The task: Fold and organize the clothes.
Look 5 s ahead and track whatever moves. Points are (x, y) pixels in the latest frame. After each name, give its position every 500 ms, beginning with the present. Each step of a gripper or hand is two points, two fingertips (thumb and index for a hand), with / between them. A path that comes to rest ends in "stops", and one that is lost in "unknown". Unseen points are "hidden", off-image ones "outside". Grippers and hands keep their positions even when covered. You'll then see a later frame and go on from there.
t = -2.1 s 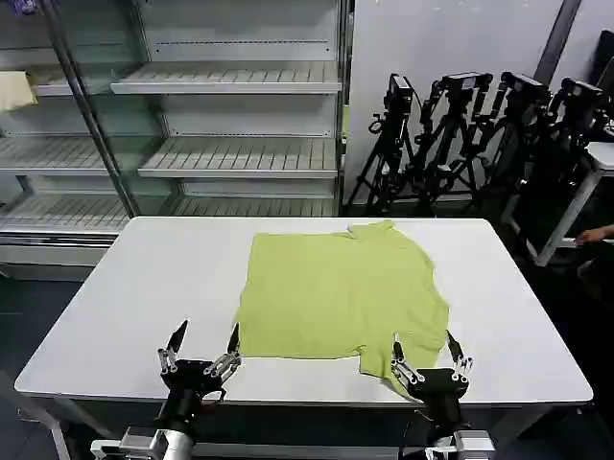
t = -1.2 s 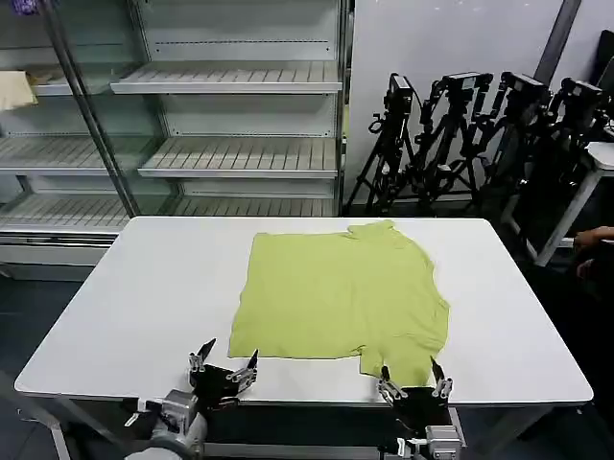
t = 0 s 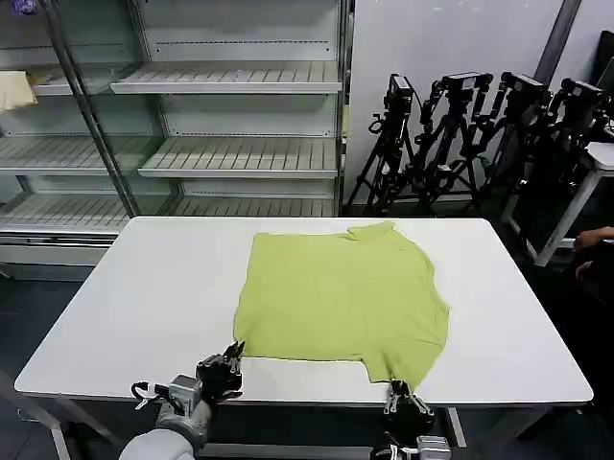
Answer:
human hand: (578, 239)/(575, 245) (576, 239)/(572, 245) (574, 239)/(570, 246) (574, 240)/(570, 246) (574, 240)/(570, 246) (576, 232)/(573, 239) (587, 201)/(583, 208) outside outside outside outside
robot's left gripper: (240, 341)/(241, 341) (236, 340)/(237, 340) (221, 340)/(222, 340) (223, 324)/(224, 324) (232, 303)/(233, 303) (242, 295)/(243, 295) (223, 294)/(257, 299) (215, 310)/(250, 314) (240, 322)/(241, 322) (240, 328)/(241, 328) (238, 332)/(239, 332)
robot's right gripper: (394, 372)/(394, 372) (401, 363)/(401, 363) (416, 353)/(416, 353) (411, 331)/(411, 331) (405, 306)/(405, 306) (394, 294)/(395, 294) (381, 297)/(414, 289) (414, 309)/(450, 307) (436, 329)/(436, 329) (433, 332)/(433, 332) (437, 338)/(437, 338)

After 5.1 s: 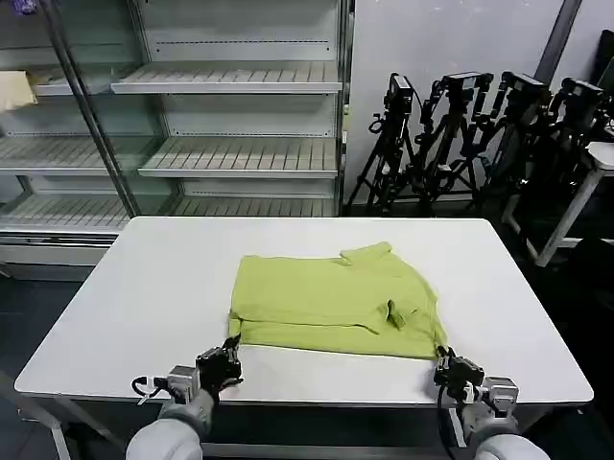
lime green T-shirt: (335, 304) (330, 316) (325, 328) (325, 328) (325, 328) (324, 328) (321, 327) (317, 327) stops
human hand: outside outside outside outside outside (609, 222)/(606, 232) (598, 214)/(590, 223) (588, 206)/(573, 214) (585, 211)/(573, 214) (589, 221)/(581, 220) (592, 226)/(584, 225)
robot's left gripper: (237, 335)/(238, 335) (206, 359)/(242, 363) (180, 348)/(219, 351) (173, 322)/(210, 323) (198, 293)/(231, 294) (218, 273)/(248, 274) (237, 272)/(238, 272) (238, 282)/(239, 282) (235, 280)/(236, 280) (235, 274)/(235, 274) (228, 281)/(229, 281)
robot's right gripper: (439, 341)/(439, 341) (418, 364)/(457, 361) (431, 349)/(473, 345) (413, 310)/(451, 308) (376, 271)/(408, 270) (367, 255)/(396, 255) (364, 256)/(392, 256) (371, 259)/(371, 259) (368, 260)/(368, 260) (368, 245)/(368, 245) (382, 244)/(382, 244)

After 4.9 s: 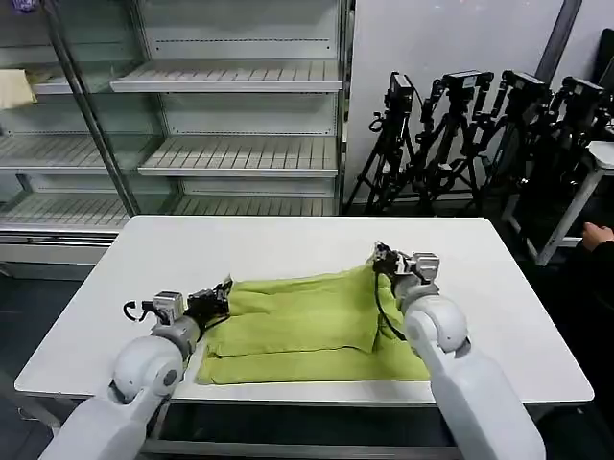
lime green T-shirt: (317, 329) (317, 338) (316, 348) (316, 349) (316, 349) (316, 349) (316, 348) (274, 339) (260, 333) (280, 333) (294, 334)
human hand: (592, 225)/(584, 224) (592, 228)/(584, 226) (592, 231)/(584, 230) (591, 234)/(584, 233) (592, 237)/(584, 237) (591, 240)/(583, 241) (592, 241)/(584, 243) (592, 243)/(583, 246) stops
robot's left gripper: (230, 277)/(230, 277) (225, 299)/(226, 299) (224, 321)/(225, 321) (199, 316)/(234, 325) (186, 332)/(223, 335) (212, 341)/(213, 341) (220, 342)/(221, 342) (184, 315)/(185, 315) (159, 286)/(159, 285) (233, 273)/(234, 272) (289, 290)/(289, 290)
robot's right gripper: (378, 241)/(378, 241) (394, 268)/(394, 268) (389, 306)/(407, 305) (386, 317)/(420, 314) (397, 324)/(433, 322) (401, 330)/(438, 328) (404, 331)/(442, 329) (411, 333)/(449, 332) (415, 338)/(454, 337) (432, 346)/(473, 347) (439, 351)/(482, 352)

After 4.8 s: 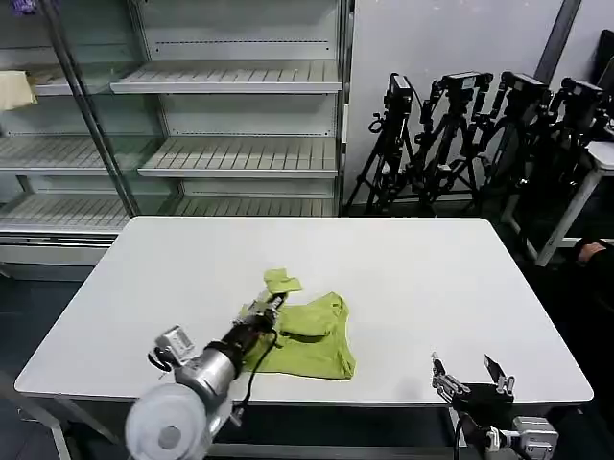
lime green T-shirt: (293, 333) (296, 335) (296, 338) (296, 338) (296, 338) (296, 338) (304, 339) (308, 339) (272, 334) (146, 310) (161, 319)
robot's left gripper: (274, 285)/(275, 285) (287, 293)/(316, 286) (291, 294)/(321, 288) (239, 301)/(269, 294) (229, 322)/(257, 311) (243, 328)/(267, 315) (258, 323)/(260, 322) (262, 325)/(263, 324) (241, 314)/(242, 313) (123, 287)/(125, 286) (143, 284)/(145, 284)
robot's right gripper: (437, 350)/(479, 351) (441, 352)/(484, 353) (442, 350)/(485, 351) (443, 344)/(486, 346) (453, 343)/(497, 346) (462, 345)/(508, 348) (466, 349)/(512, 353) (469, 353)/(516, 358) (465, 347)/(512, 351) (441, 321)/(485, 324) (435, 317)/(477, 320)

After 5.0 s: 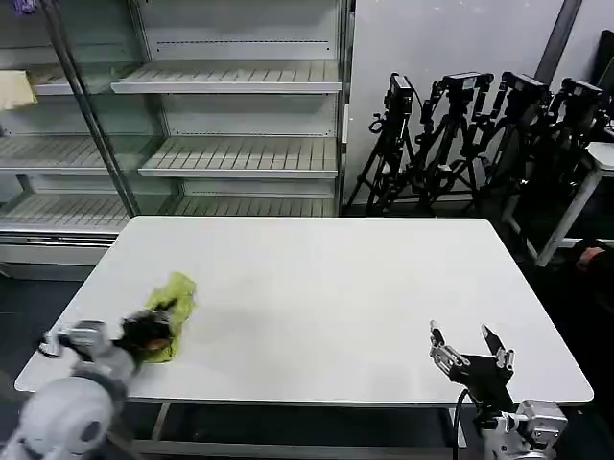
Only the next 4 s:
lime green T-shirt: (161, 319) (244, 301) (326, 283) (278, 249) (161, 240) (225, 260) (289, 281) (309, 291) (313, 293)
human hand: (592, 249)/(582, 254) (591, 249)/(582, 254) (591, 249)/(581, 254) (591, 249)/(581, 254) (592, 251)/(582, 256) (592, 251)/(582, 255) (591, 250)/(581, 255) (585, 267)/(578, 273) (584, 277)/(579, 285)
robot's left gripper: (143, 284)/(145, 284) (257, 303)/(259, 302) (342, 278)/(344, 278) (292, 219)/(294, 218) (176, 193)/(178, 194) (259, 273)/(261, 274) (315, 253)/(344, 273) (331, 241)/(364, 253) (258, 244)/(292, 246)
robot's right gripper: (435, 317)/(477, 320) (445, 326)/(490, 330) (457, 330)/(503, 334) (452, 328)/(497, 332) (444, 326)/(487, 330) (453, 329)/(497, 333) (453, 330)/(498, 335) (451, 327)/(497, 330) (446, 316)/(491, 316)

